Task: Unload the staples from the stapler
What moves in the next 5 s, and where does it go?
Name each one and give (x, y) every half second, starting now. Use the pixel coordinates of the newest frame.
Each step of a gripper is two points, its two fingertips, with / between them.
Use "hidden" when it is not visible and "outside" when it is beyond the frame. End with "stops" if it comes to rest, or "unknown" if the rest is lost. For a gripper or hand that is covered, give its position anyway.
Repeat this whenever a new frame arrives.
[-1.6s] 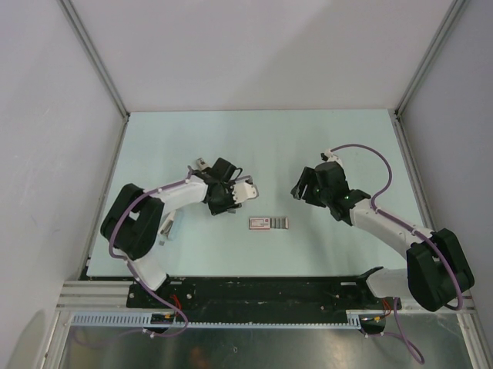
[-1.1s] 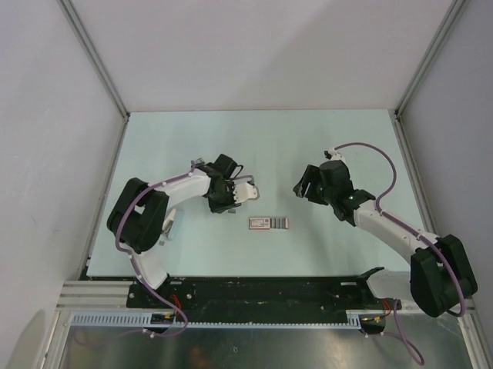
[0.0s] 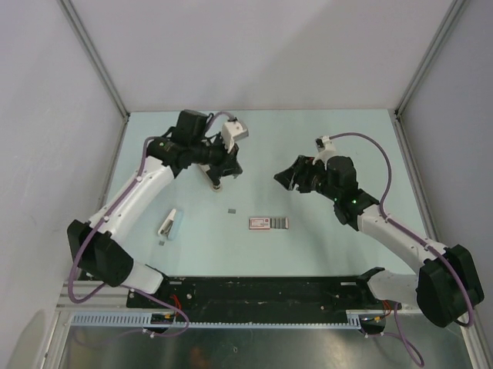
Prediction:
silver staple strip: (236, 176) (249, 172) (256, 170) (257, 170) (258, 169) (260, 169) (273, 193) hidden hidden hidden hidden
robot's left gripper: (242, 170)/(242, 171) (259, 166)/(259, 167) (261, 162)/(261, 162) (261, 163)/(261, 164) (261, 164)/(261, 164) (256, 161)/(257, 162) (233, 159)/(240, 163) (222, 188)/(228, 193) (219, 193)/(224, 198) stops
robot's right gripper: (276, 176)/(288, 176) (262, 175)/(269, 169) (260, 173)/(265, 166) (255, 174)/(258, 169) (255, 172)/(256, 170) (256, 173)/(257, 172) (270, 193)/(272, 192) (276, 219)/(279, 219) (276, 221)/(279, 221) stops

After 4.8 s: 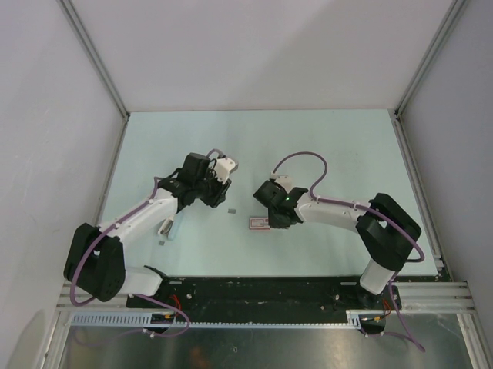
robot's left gripper: (219, 194)/(225, 199) (219, 194)/(225, 199) (219, 195)/(225, 200) (220, 195)/(225, 200) (221, 196)/(226, 201) (233, 203)/(237, 208) (241, 215)/(245, 221) stops
robot's right gripper: (276, 224)/(278, 224) (276, 224)/(278, 224) (274, 224)/(277, 224) (270, 223)/(280, 222) (263, 213)/(269, 213) (287, 213)/(289, 213) (283, 220)/(283, 220) (276, 224)/(276, 224) (276, 223)/(277, 223) (276, 221)/(277, 221) (271, 225)/(272, 225)

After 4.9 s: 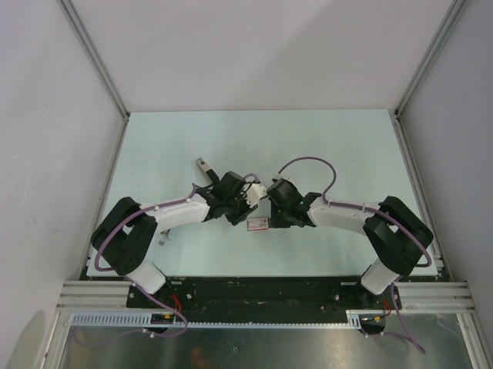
robot's right gripper: (272, 224)/(272, 224) (276, 215)/(277, 215) (284, 218)/(285, 218) (284, 221)/(285, 221) (285, 220)/(288, 220) (282, 219)/(285, 219) (282, 223)/(283, 223) (283, 222)/(284, 222) (280, 222)/(281, 222) (279, 219)/(282, 219) (284, 213)/(286, 213)

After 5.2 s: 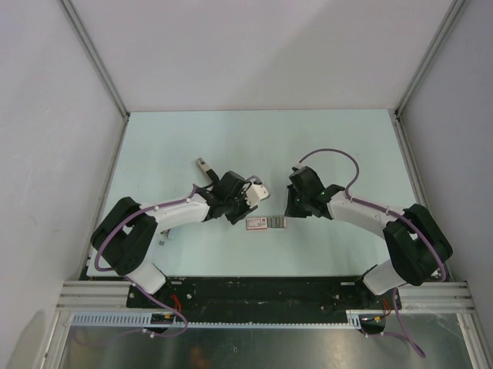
robot's left gripper: (241, 212)/(244, 217) (242, 213)/(245, 219) (246, 212)/(249, 217) (246, 211)/(249, 217) (244, 204)/(248, 214) (253, 212)/(257, 224) (255, 215)/(257, 225) (253, 218)/(255, 225) (251, 220)/(252, 224) (250, 219)/(251, 222) (246, 215)/(248, 224)
robot's right gripper: (286, 214)/(287, 214) (284, 222)/(285, 222) (280, 222)/(281, 222) (280, 222)/(281, 222) (281, 221)/(285, 221) (273, 222)/(279, 223) (274, 223)/(277, 223) (278, 223)/(281, 223) (280, 222)/(282, 222) (281, 221)/(283, 221) (284, 221)/(287, 221)

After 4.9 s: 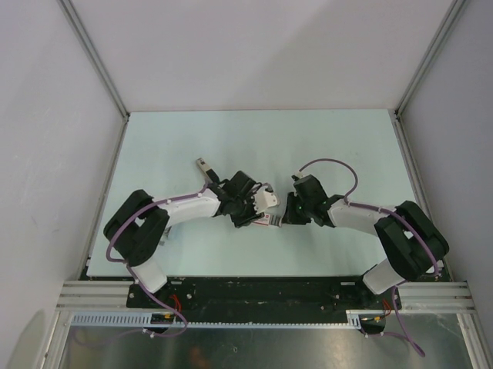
robot's left gripper: (246, 216)/(248, 224) (255, 210)/(257, 220) (256, 215)/(258, 223) (254, 220)/(255, 226) (253, 222)/(255, 230) (245, 201)/(250, 211) (241, 202)/(246, 211) (240, 206)/(244, 215) stops
robot's right gripper: (283, 221)/(286, 221) (282, 220)/(286, 220) (278, 221)/(282, 221) (281, 223)/(284, 223) (287, 221)/(290, 221) (271, 215)/(275, 215) (269, 218)/(275, 218) (271, 220)/(276, 220) (272, 220)/(277, 220) stops

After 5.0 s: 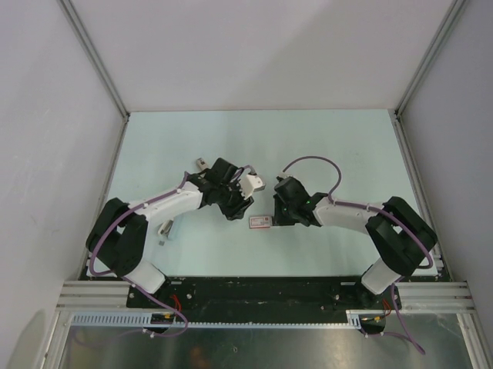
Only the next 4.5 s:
silver staple strip: hidden (277, 221) (286, 214) (289, 213) (289, 213) (288, 213) (286, 214) (287, 215) (290, 218) (277, 221)
robot's right gripper: (274, 222)/(276, 222) (277, 218)/(278, 218) (285, 210)/(287, 210) (294, 215)/(300, 215) (293, 214)/(299, 214) (292, 213)/(294, 213) (284, 214)/(300, 213) (286, 212)/(294, 211) (289, 213)/(292, 213) (278, 218)/(280, 218)

